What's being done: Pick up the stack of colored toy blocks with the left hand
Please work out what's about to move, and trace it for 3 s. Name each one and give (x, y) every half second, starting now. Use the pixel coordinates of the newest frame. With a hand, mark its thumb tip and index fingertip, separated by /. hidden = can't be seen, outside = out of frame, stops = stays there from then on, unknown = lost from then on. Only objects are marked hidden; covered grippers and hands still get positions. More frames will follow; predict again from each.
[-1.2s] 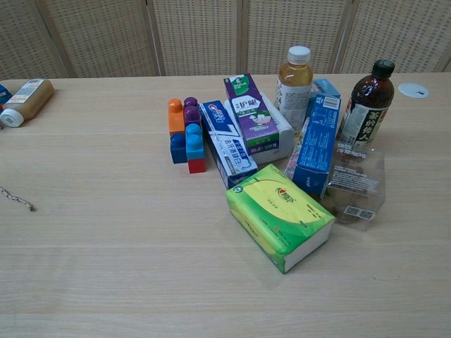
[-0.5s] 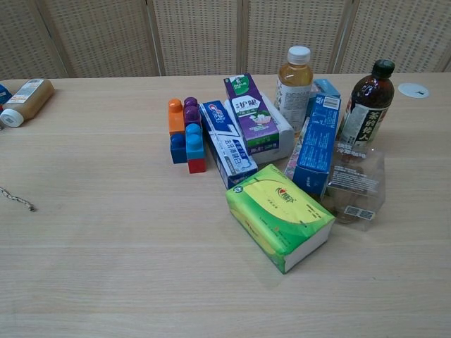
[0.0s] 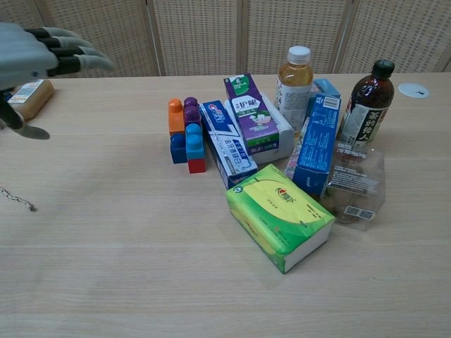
stack of colored toy blocks: (187, 135) (187, 135) (187, 135) (182, 135) (174, 133) (179, 108) (175, 21)
five-fingered robot hand: (48, 136)/(113, 67) (123, 146)/(187, 94) (146, 150)/(209, 108) (149, 150)/(204, 113) (155, 144)/(194, 115) (160, 121)/(192, 92) outside

